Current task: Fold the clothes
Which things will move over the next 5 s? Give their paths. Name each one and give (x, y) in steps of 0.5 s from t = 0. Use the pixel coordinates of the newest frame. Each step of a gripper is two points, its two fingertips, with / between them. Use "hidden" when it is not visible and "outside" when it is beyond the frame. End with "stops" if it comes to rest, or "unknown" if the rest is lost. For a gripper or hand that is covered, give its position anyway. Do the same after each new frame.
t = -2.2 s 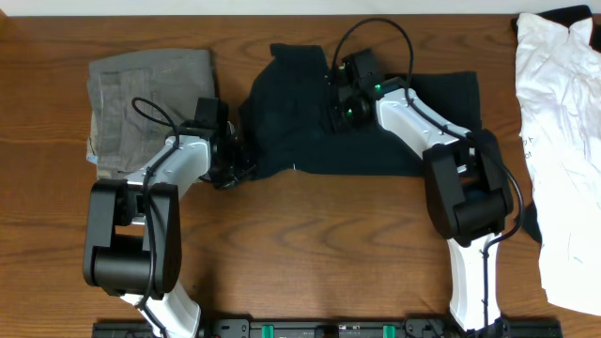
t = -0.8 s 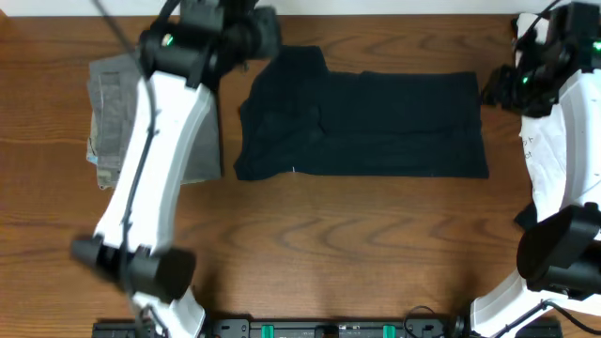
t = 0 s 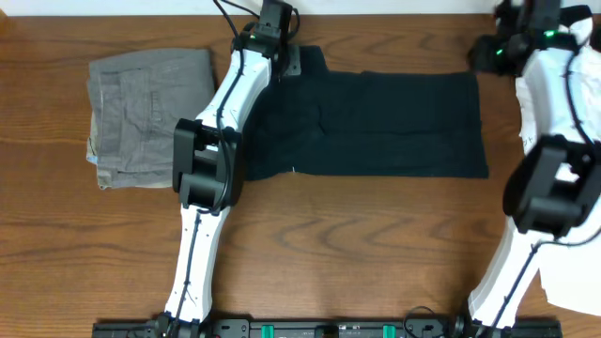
robot's left gripper: (292, 55)/(295, 55) (289, 74)/(291, 74) (289, 81)/(291, 81) (289, 71)/(295, 71) (285, 32)/(300, 33) (265, 33)/(280, 33) (266, 48)/(280, 47) (266, 50)/(281, 49) (270, 50)/(277, 49) (275, 49)/(275, 49) (274, 48)/(275, 48)
robot's right gripper: (470, 54)/(489, 58) (464, 56)/(486, 57) (463, 71)/(484, 72) (460, 78)/(480, 80) (459, 79)/(478, 80) (459, 79)/(478, 80) (459, 79)/(478, 80) (460, 79)/(477, 80) (460, 79)/(477, 80) (464, 78)/(472, 78) (467, 76)/(468, 76)

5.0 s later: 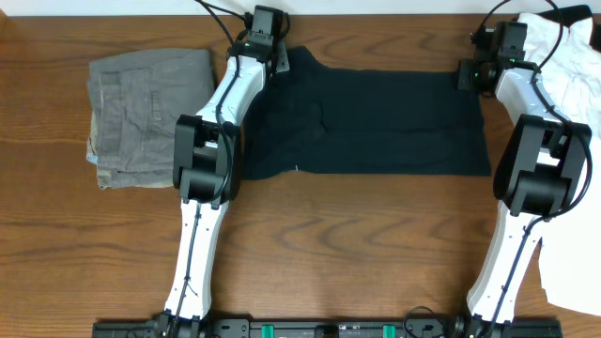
dark t-shirt: (357, 118) (358, 119) (358, 119) (361, 121) (359, 131) (359, 138) (360, 144) (361, 150) stops
robot's left gripper: (274, 48)/(275, 48) (276, 31)/(276, 31) (278, 30)/(279, 30) (276, 41)/(277, 41) (269, 54)/(270, 54) (270, 76)/(271, 75) (267, 107)/(268, 107) (264, 121)/(265, 120) (261, 150)/(262, 150) (251, 142)/(274, 141) (277, 119)/(283, 119)
robot's right gripper: (467, 76)/(468, 76) (467, 76)/(467, 76) (468, 86)/(468, 86) (471, 73)/(471, 73) (466, 94)/(466, 94) (475, 106)/(475, 106) (487, 124)/(487, 124) (480, 156)/(480, 156) (476, 163)/(476, 163) (476, 144)/(496, 148) (460, 148)/(460, 148)

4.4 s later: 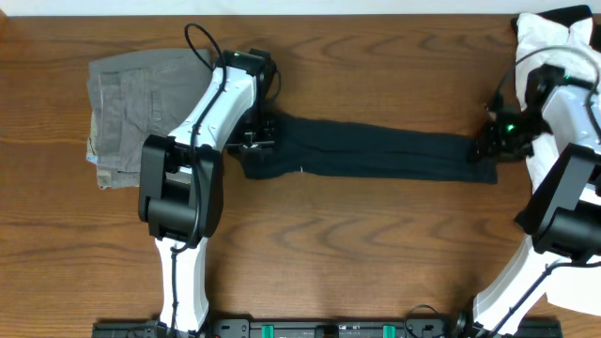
dark t-shirt: (362, 151) (362, 151) (364, 151) (372, 152) (372, 150) (375, 147) stops
robot's left gripper: (251, 150)/(272, 149) (270, 117)/(277, 116) (284, 140)/(286, 140) (282, 142)/(282, 142) (289, 99)/(290, 99) (293, 112)/(294, 112) (287, 93)/(288, 93) (257, 61)/(263, 60) (289, 84)/(294, 83) (309, 120)/(315, 120) (313, 132)/(318, 131)
robot's right gripper: (473, 154)/(491, 158) (462, 142)/(462, 142) (468, 168)/(468, 168) (470, 160)/(474, 161) (482, 134)/(483, 134) (491, 137)/(493, 137) (490, 132)/(499, 134) (520, 122)/(550, 133) (469, 104)/(469, 104) (376, 124)/(376, 124) (364, 134)/(364, 134)

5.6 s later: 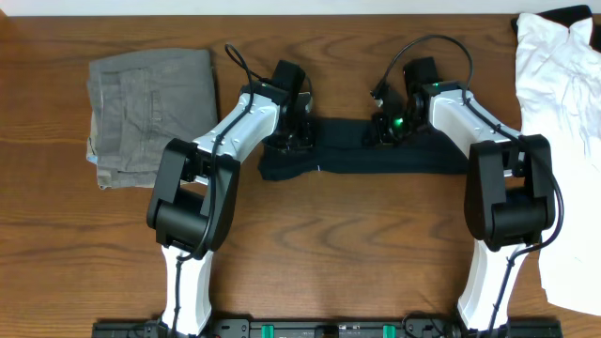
robot's left gripper: (316, 141)/(320, 141) (316, 140)/(321, 140) (316, 140)/(321, 140) (316, 140)/(321, 140) (316, 140)/(321, 140) (316, 140)/(321, 140) (316, 139)/(321, 139) (310, 137)/(315, 137) (316, 129)/(317, 129) (326, 140)/(328, 140) (323, 143)/(324, 143)
robot's right gripper: (364, 143)/(364, 143) (362, 147)/(362, 147) (358, 165)/(358, 165) (355, 149)/(355, 149) (360, 149)/(360, 149) (359, 155)/(359, 155) (361, 166)/(361, 166) (369, 175)/(369, 175) (362, 161)/(362, 161) (355, 159)/(356, 159) (353, 166)/(353, 166)

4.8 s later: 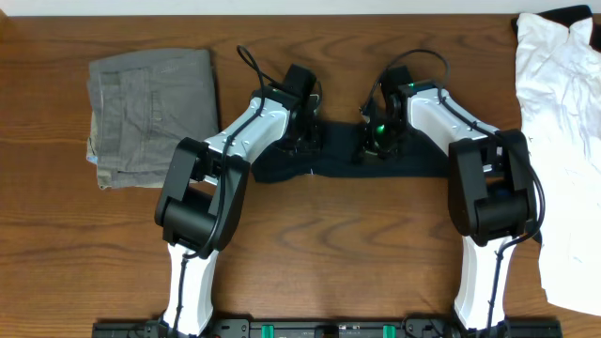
robot's right gripper: (354, 163)/(354, 163) (364, 168)/(364, 168) (364, 147)/(364, 147) (350, 159)/(350, 159) (355, 175)/(355, 175) (364, 165)/(364, 165) (375, 156)/(375, 156) (380, 176)/(380, 176) (389, 179)/(389, 179) (407, 183)/(407, 183) (420, 180)/(420, 180)

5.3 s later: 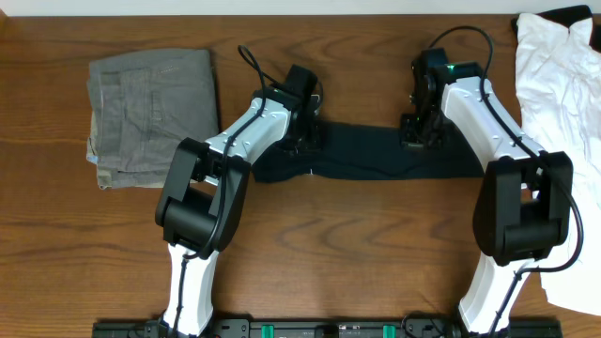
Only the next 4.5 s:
robot's right gripper: (416, 152)/(417, 152) (414, 152)/(415, 152) (431, 173)/(431, 173) (452, 186)/(452, 186) (446, 156)/(446, 156) (441, 151)/(441, 151) (454, 164)/(454, 164) (470, 167)/(473, 168) (461, 156)/(469, 160) (460, 155)/(467, 160)

